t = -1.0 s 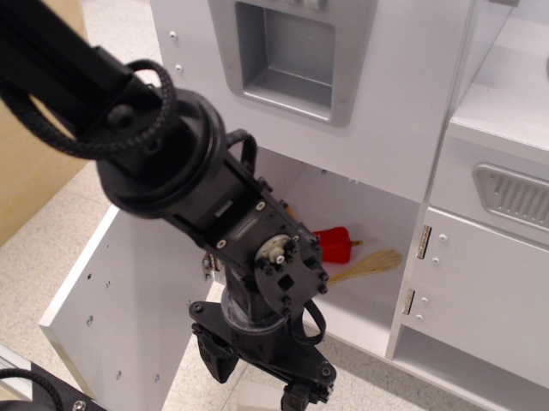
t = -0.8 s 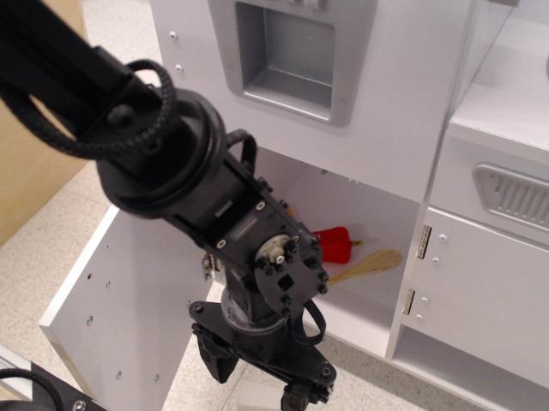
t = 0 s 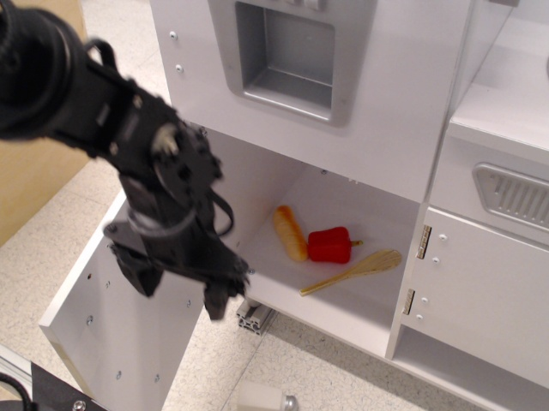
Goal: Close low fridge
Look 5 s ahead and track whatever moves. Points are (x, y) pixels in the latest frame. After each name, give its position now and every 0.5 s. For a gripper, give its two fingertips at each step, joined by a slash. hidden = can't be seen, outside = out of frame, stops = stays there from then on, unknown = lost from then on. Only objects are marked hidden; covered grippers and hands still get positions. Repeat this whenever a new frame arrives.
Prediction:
white lower fridge door: (137, 295) (137, 295) (137, 295) (158, 300) (226, 301) (237, 294) (239, 293) (240, 292) (244, 290) (274, 273) (286, 261)
black gripper: (148, 295)/(216, 319) (106, 234)/(170, 254) (86, 235)/(146, 252) (106, 249)/(179, 265) (172, 277)/(243, 284) (199, 254)/(273, 261) (138, 283)/(205, 301) (123, 300)/(182, 317) (166, 301)/(227, 313) (221, 299)/(283, 306) (248, 290)/(310, 294)

